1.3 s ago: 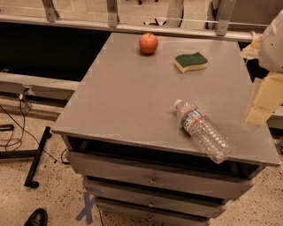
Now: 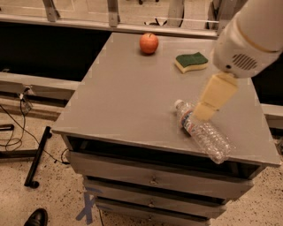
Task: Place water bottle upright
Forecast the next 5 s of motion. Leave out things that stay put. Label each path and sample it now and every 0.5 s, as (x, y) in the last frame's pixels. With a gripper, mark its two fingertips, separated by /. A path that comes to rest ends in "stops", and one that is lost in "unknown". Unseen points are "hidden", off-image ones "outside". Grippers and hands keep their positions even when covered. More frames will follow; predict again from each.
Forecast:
clear plastic water bottle: (204, 132) (204, 132) (204, 132) (204, 132) (204, 132) (203, 130) (200, 125) (198, 108) (195, 86) (187, 73) (178, 64)
robot gripper with yellow fingers: (197, 121)/(213, 60) (180, 128)/(202, 80) (178, 136)/(201, 92) (176, 137)/(203, 96) (175, 137)/(205, 102) (181, 131)/(197, 116) (180, 124)/(195, 110) (179, 106)/(193, 93) (176, 84)/(188, 72) (173, 72)/(184, 59) (167, 63)/(179, 50)

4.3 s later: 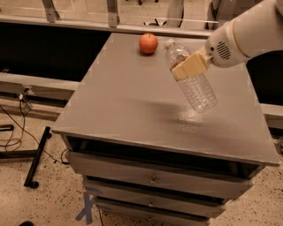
clear plastic water bottle: (191, 76) (181, 67) (174, 60) (168, 56) (160, 56) (157, 64) (157, 70) (158, 76) (159, 83) (159, 87) (161, 87)
robot gripper with yellow fingers: (175, 75)/(186, 62) (169, 66)/(181, 53) (163, 60)/(176, 46) (157, 57)/(171, 42) (150, 59)/(162, 42) (147, 67)/(159, 50) (148, 74)/(160, 57) (149, 80)/(162, 63) (151, 87)/(165, 70) (152, 90)/(165, 73) (153, 90)/(166, 73)

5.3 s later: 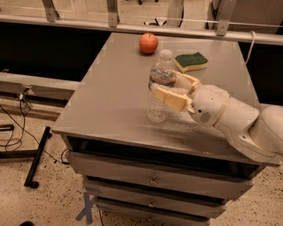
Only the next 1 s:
robot gripper with yellow fingers: (153, 89)/(167, 73) (153, 94)/(173, 71) (150, 111)/(186, 70)

